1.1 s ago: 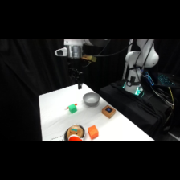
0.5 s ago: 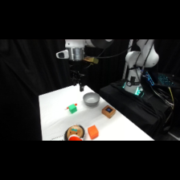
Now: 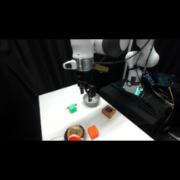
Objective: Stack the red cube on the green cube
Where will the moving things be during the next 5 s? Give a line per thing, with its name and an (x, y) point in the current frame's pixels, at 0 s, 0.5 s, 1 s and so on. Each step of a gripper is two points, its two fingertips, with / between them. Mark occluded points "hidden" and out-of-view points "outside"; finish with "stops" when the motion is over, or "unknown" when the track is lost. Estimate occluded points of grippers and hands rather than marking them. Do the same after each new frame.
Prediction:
red cube: (93, 132) (93, 132) (93, 132) (93, 132) (93, 132) (93, 132) (93, 132) (93, 132) (92, 132) (92, 130) (88, 121)
black robot gripper: (90, 101)/(82, 93) (94, 113)/(86, 104) (94, 121)/(86, 111) (95, 127)/(87, 116) (94, 132)/(87, 120) (95, 135)/(87, 123) (97, 137)/(90, 126) (96, 137)/(90, 127) (95, 137)/(90, 128) (94, 135)/(90, 127) (90, 126)/(86, 119)

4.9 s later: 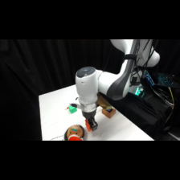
red cube: (90, 125) (82, 112) (74, 102) (70, 98) (69, 98) (70, 99) (71, 101) (71, 102) (71, 104) stops
black robot gripper: (93, 130)/(88, 122) (83, 116)/(80, 110) (74, 105)/(72, 100) (69, 101)/(69, 96) (68, 100)/(68, 96) (69, 102)/(70, 97) (69, 103)/(70, 99) (70, 105)/(70, 101) (70, 106)/(71, 102) (70, 107)/(71, 102) (69, 107)/(71, 100)

